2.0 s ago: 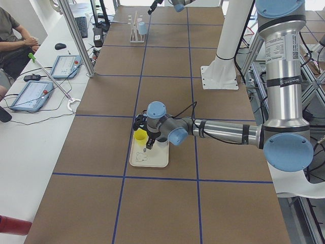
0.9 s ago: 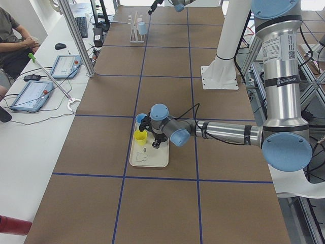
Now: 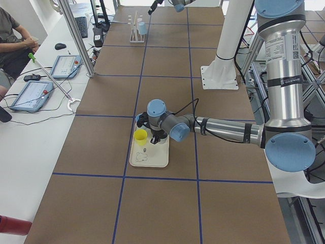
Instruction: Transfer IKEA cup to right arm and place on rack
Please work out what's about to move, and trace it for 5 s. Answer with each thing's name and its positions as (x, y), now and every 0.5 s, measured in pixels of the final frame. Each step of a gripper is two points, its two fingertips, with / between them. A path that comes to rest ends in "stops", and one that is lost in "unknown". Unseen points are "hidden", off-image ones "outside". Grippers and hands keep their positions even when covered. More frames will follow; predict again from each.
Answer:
grey cup: (162, 140) (155, 115) (152, 91) (148, 67) (145, 47) (144, 37) (147, 32) (149, 30) (152, 28) (154, 27) (154, 27)
robot's left gripper: (159, 140)/(159, 140) (151, 119)/(151, 118) (147, 89)/(148, 89) (152, 66)/(152, 65) (148, 54)/(148, 53) (146, 42)/(146, 41) (148, 36)/(148, 36) (151, 34)/(151, 34) (154, 33)/(154, 32) stops
robot's right gripper: (149, 14)/(150, 16) (149, 14)/(150, 16) (148, 15)/(149, 17) (146, 20)/(148, 24) (148, 24)/(152, 32) (149, 24)/(155, 34) (148, 22)/(155, 33) (147, 21)/(154, 32) stops

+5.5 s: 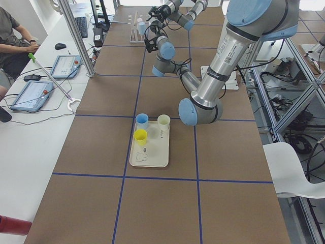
grey cup: (155, 26) (152, 24) (149, 21) (147, 17) (145, 11) (143, 8) (142, 9) (142, 10) (141, 11) stops
robot's left gripper: (157, 34)/(155, 29) (156, 40)/(153, 27) (153, 45)/(151, 33) (151, 49)/(149, 37) (150, 52)/(148, 40) stops
robot's right gripper: (148, 22)/(153, 31) (148, 23)/(153, 31) (145, 21)/(148, 27) (143, 13)/(144, 16) (142, 7)/(143, 7) (138, 5)/(140, 4) (138, 6)/(139, 5) (137, 8)/(139, 6) (136, 9)/(138, 7) stops

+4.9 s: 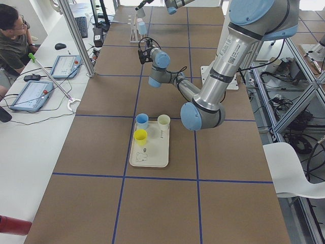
grey cup: (141, 13) (141, 14) (141, 16) (142, 18) stops
robot's left gripper: (150, 53)/(147, 41) (150, 53)/(147, 41) (149, 53)/(147, 41) (145, 54)/(144, 42) (133, 71)/(136, 59) (118, 97)/(124, 86) (121, 128)/(130, 118) (131, 144)/(137, 133) (133, 145)/(138, 134) (136, 146)/(142, 135) (138, 145)/(140, 141)
robot's right gripper: (136, 11)/(137, 9) (137, 13)/(138, 11) (137, 14)/(138, 12) (138, 15)/(139, 12) (139, 12)/(140, 10) (140, 9)/(142, 10) (142, 9)/(144, 11) stops

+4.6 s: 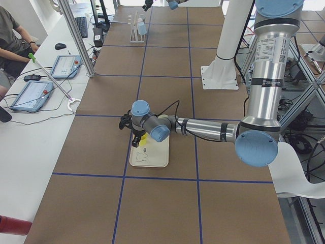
yellow cup: (141, 137) (141, 138) (136, 128) (131, 115) (128, 100) (131, 78) (134, 56) (136, 42) (139, 39) (141, 36) (144, 34)
robot's left gripper: (137, 146)/(142, 135) (139, 143)/(139, 142) (138, 143)/(138, 142) (129, 130)/(130, 130) (125, 100)/(125, 100) (134, 72)/(134, 72) (137, 57)/(137, 56) (139, 48)/(139, 47) (140, 41)/(140, 41) (141, 41)/(141, 41) (147, 38)/(146, 38)
robot's right gripper: (144, 9)/(145, 12) (143, 10)/(145, 12) (143, 10)/(145, 12) (143, 10)/(145, 12) (143, 10)/(145, 13) (141, 14)/(144, 18) (145, 23)/(147, 28) (147, 22)/(151, 30) (148, 21)/(154, 30) stops

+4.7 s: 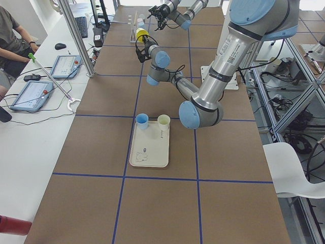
yellow cup: (142, 35) (145, 33) (147, 31) (150, 29) (151, 28) (153, 27) (153, 27) (154, 26) (154, 26) (147, 22) (140, 17)
robot's left gripper: (144, 40)/(143, 40) (148, 37)/(147, 37) (150, 35)/(150, 35) (152, 35)/(151, 34) (153, 33)/(153, 33) (155, 32)/(154, 32) (155, 32)/(155, 32) (155, 32)/(155, 31) (156, 35)/(152, 25) (155, 39)/(150, 27) (153, 42)/(149, 30)
robot's right gripper: (149, 20)/(156, 31) (148, 20)/(155, 32) (148, 20)/(155, 32) (148, 21)/(155, 32) (148, 21)/(155, 33) (148, 21)/(155, 33) (148, 22)/(155, 33) (149, 24)/(154, 32) (149, 23)/(154, 31) (145, 18)/(150, 25) (137, 12)/(141, 18)

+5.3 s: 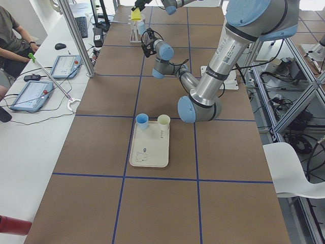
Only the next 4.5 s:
yellow cup: (136, 14) (132, 14) (128, 15) (129, 16) (129, 16) (130, 17) (130, 19) (130, 21) (131, 23) (131, 26)
robot's left gripper: (153, 44)/(148, 32) (153, 45)/(148, 33) (153, 45)/(148, 33) (153, 45)/(148, 33) (153, 45)/(148, 33) (153, 45)/(148, 33) (153, 45)/(148, 33) (153, 45)/(148, 33) (153, 45)/(148, 33) (151, 50)/(147, 38)
robot's right gripper: (133, 12)/(135, 15) (128, 14)/(128, 12) (126, 16)/(126, 13) (127, 17)/(127, 14) (127, 17)/(127, 14) (127, 18)/(128, 15) (128, 20)/(128, 17) (128, 22)/(129, 19) stops

